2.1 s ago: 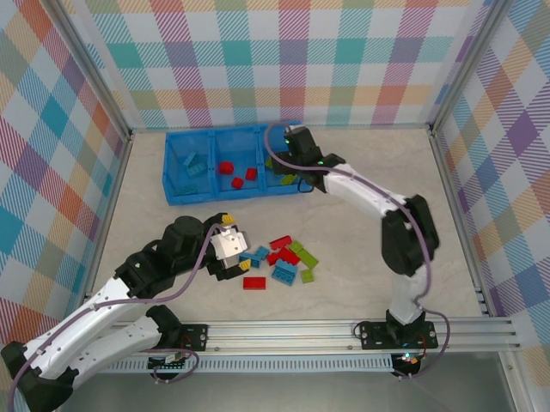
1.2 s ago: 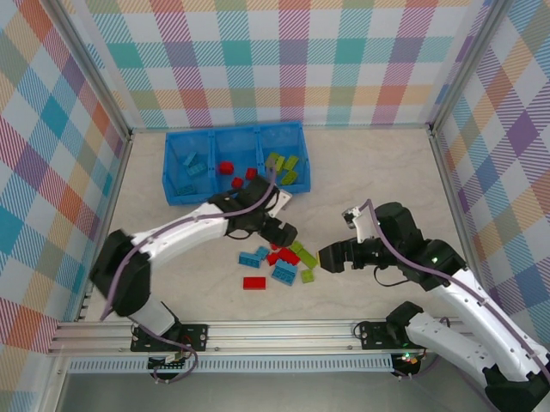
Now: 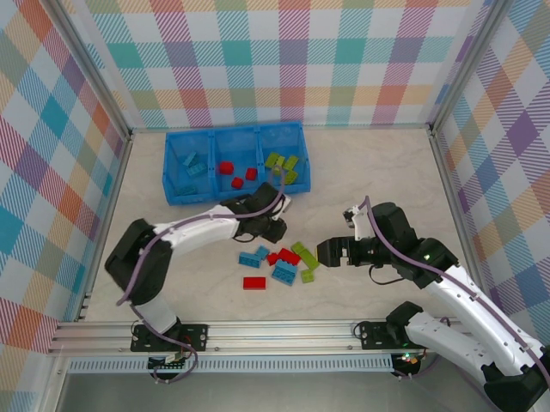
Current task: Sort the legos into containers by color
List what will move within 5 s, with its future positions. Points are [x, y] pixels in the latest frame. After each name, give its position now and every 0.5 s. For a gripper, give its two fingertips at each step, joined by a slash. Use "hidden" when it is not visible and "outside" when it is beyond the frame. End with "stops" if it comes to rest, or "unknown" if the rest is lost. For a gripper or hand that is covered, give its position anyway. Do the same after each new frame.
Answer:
small red brick: [251, 174] [249, 175] [242, 180] hidden [242, 183] stops
robot's left gripper: [277, 228]/[282, 232] [236, 153]/[243, 155] [237, 147]/[251, 149] [243, 206]/[259, 211] [231, 257]/[258, 272] [237, 255]/[263, 269] [246, 258]/[262, 266] [230, 215]/[248, 220] [186, 162]/[203, 158] [183, 162]/[205, 155] [230, 166]/[256, 179]
robot's right gripper: [318, 248]/[341, 245] [318, 245]/[341, 243] [322, 243]/[345, 241] [315, 240]/[341, 239] [308, 237]/[333, 236] [311, 237]/[336, 235] [312, 239]/[338, 237] [304, 246]/[326, 242] [306, 250]/[328, 247] [310, 251]/[333, 248] [309, 248]/[335, 244]

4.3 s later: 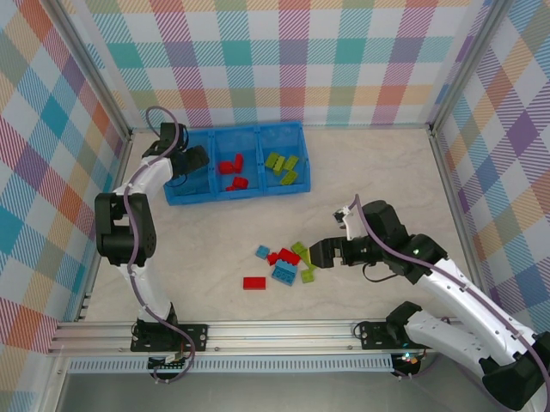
long green brick: [308, 259] [308, 259] [308, 259] [308, 259] hidden [306, 227] [290, 194] [281, 176] stops
robot's left gripper: [185, 167]/[205, 161] [196, 150]/[222, 146] [233, 214]/[248, 249] [245, 238]/[251, 273] [244, 241]/[249, 277] [237, 231]/[248, 266] [225, 218]/[243, 248] [224, 217]/[244, 246] [238, 230]/[257, 257] [257, 269]/[254, 303] [260, 281]/[257, 296]
robot's right gripper: [310, 251]/[332, 248] [308, 248]/[334, 245] [308, 255]/[332, 251] [307, 262]/[325, 256] [314, 260]/[325, 256] [302, 228]/[310, 226] [281, 160]/[290, 158] [280, 154]/[297, 151] [313, 209]/[329, 200] [318, 239]/[336, 228] [317, 239]/[335, 228]

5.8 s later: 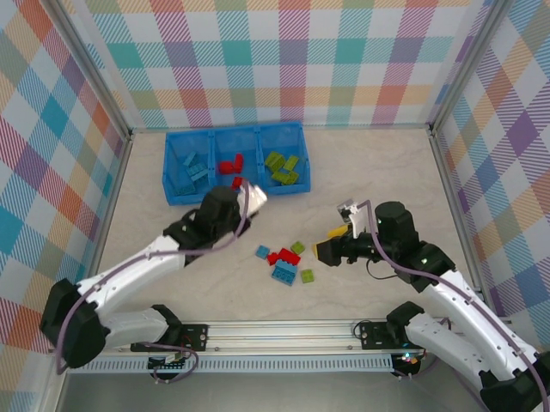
small blue brick: [262, 252] [262, 252] [262, 252] [262, 252] [261, 253] [256, 254] [253, 255] hidden hidden [200, 183] hidden
robot's left gripper: [248, 199]/[253, 205] [229, 165]/[240, 170] [230, 157]/[248, 163] [242, 235]/[263, 239] [253, 245]/[275, 250] [254, 248]/[266, 250] [247, 251]/[264, 254] [249, 252]/[258, 253] [199, 182]/[208, 181] [188, 168]/[199, 164] [193, 157]/[209, 154]
robot's right gripper: [314, 242]/[330, 231] [319, 240]/[336, 233] [315, 243]/[334, 239] [306, 245]/[326, 240] [303, 248]/[324, 243] [302, 248]/[324, 243] [300, 248]/[326, 243] [300, 248]/[326, 243] [300, 244]/[324, 239] [305, 246]/[330, 241] [301, 250]/[328, 245]

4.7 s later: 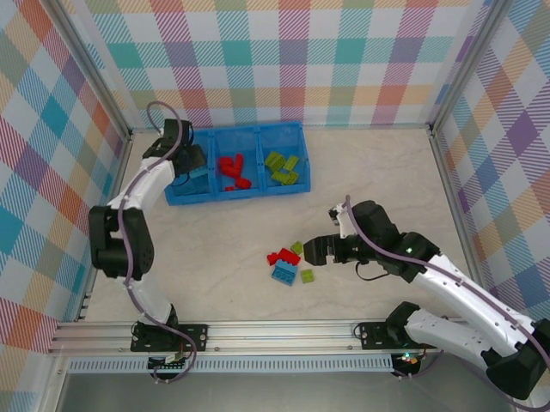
small green brick: [297, 248] [297, 248] [297, 248] hidden hidden hidden hidden [273, 171] stops
robot's left gripper: [185, 163]/[200, 159] [227, 177]/[243, 185] [241, 237]/[249, 259] [242, 251]/[242, 289] [244, 257]/[241, 294] [237, 234]/[248, 267] [238, 231]/[251, 264] [253, 243]/[267, 271] [257, 251]/[270, 268] [267, 257]/[273, 268] [274, 258]/[277, 264]
robot's right gripper: [305, 247]/[331, 242] [303, 248]/[332, 244] [293, 237]/[317, 244] [297, 243]/[311, 249] [295, 228]/[303, 229] [280, 156]/[287, 157] [276, 156]/[293, 154] [298, 225]/[320, 212] [308, 244]/[330, 233] [311, 244]/[334, 235] [312, 247]/[335, 239]

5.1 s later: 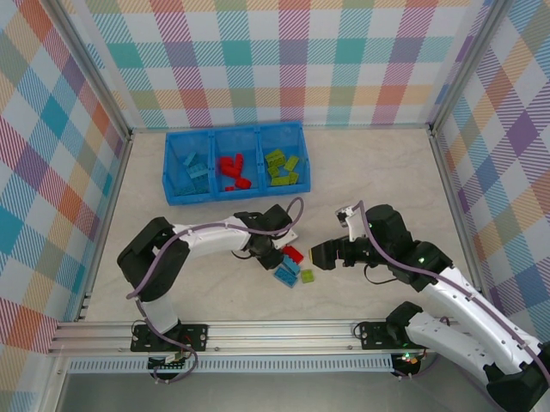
long blue brick: [285, 277] [285, 277] [285, 277] [285, 277] hidden hidden hidden hidden hidden hidden [199, 171]
robot's left gripper: [273, 257]/[277, 263] [244, 178]/[250, 181] [233, 156]/[245, 160] [258, 205]/[271, 212] [265, 266]/[292, 284] [278, 272]/[296, 288] [276, 269]/[290, 281] [211, 187]/[230, 189] [183, 165]/[204, 160] [210, 159]/[234, 160] [243, 244]/[245, 282]
robot's right gripper: [311, 248]/[334, 240] [312, 248]/[334, 241] [318, 251]/[343, 245] [314, 248]/[338, 243] [312, 247]/[337, 242] [316, 247]/[340, 241] [315, 250]/[338, 244] [313, 254]/[335, 247] [316, 254]/[338, 247] [311, 250]/[335, 247] [299, 246]/[320, 243]

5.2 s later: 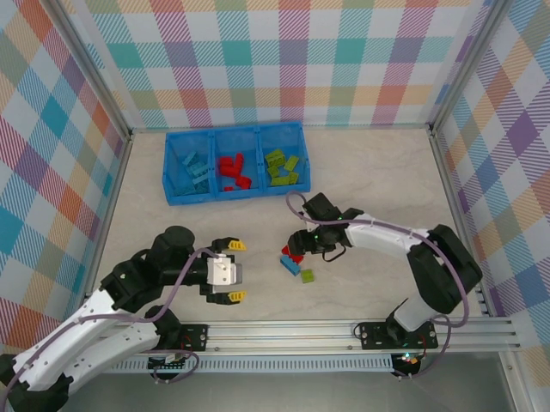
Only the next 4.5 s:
long red brick: [292, 253] [301, 251] [309, 248] [310, 248] [302, 236] [276, 208] [250, 180] [251, 177] stops
robot's left gripper: [247, 254]/[245, 292] [249, 253]/[246, 290] [250, 252]/[247, 291] [250, 256]/[246, 294] [246, 248]/[247, 286] [216, 212]/[236, 244] [217, 214]/[237, 245] [231, 222]/[244, 257] [249, 237]/[253, 273] [251, 250]/[250, 286]
robot's right gripper: [294, 246]/[312, 244] [310, 243]/[326, 242] [304, 244]/[326, 238] [303, 244]/[314, 239] [301, 222]/[308, 219] [245, 151]/[253, 149] [241, 156]/[253, 151] [280, 202]/[297, 194] [306, 271]/[326, 268] [302, 273]/[315, 269]

